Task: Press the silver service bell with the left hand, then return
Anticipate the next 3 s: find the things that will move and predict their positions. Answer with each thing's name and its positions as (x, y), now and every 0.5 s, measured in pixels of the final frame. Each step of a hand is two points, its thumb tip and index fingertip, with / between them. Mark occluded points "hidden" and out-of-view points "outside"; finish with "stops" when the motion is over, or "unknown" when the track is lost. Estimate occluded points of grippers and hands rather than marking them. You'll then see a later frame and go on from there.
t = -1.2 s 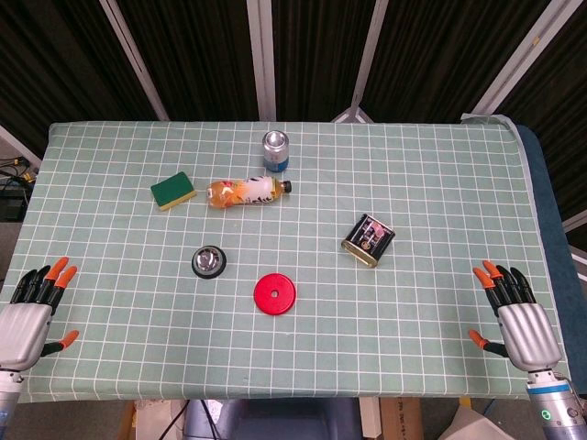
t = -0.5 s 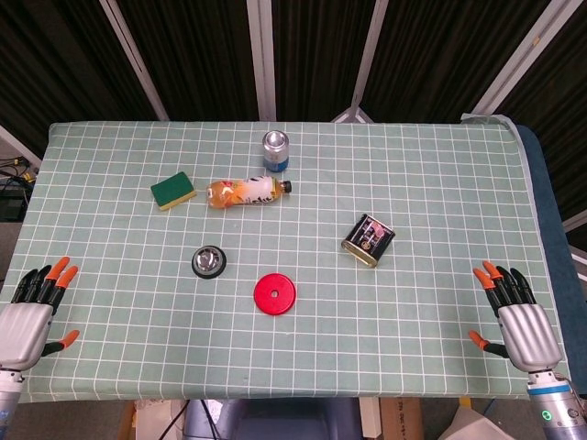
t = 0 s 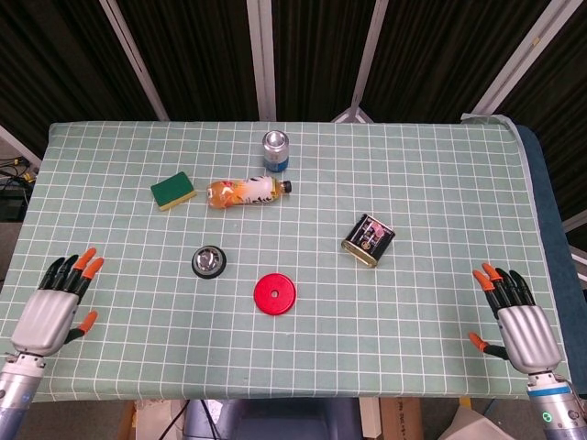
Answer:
left robot hand: (94, 313)/(101, 259) (160, 287)/(181, 246) (182, 287)/(203, 248) (188, 289)/(209, 251) (183, 287)/(201, 243) (141, 304)/(149, 246) (60, 343)/(55, 277)

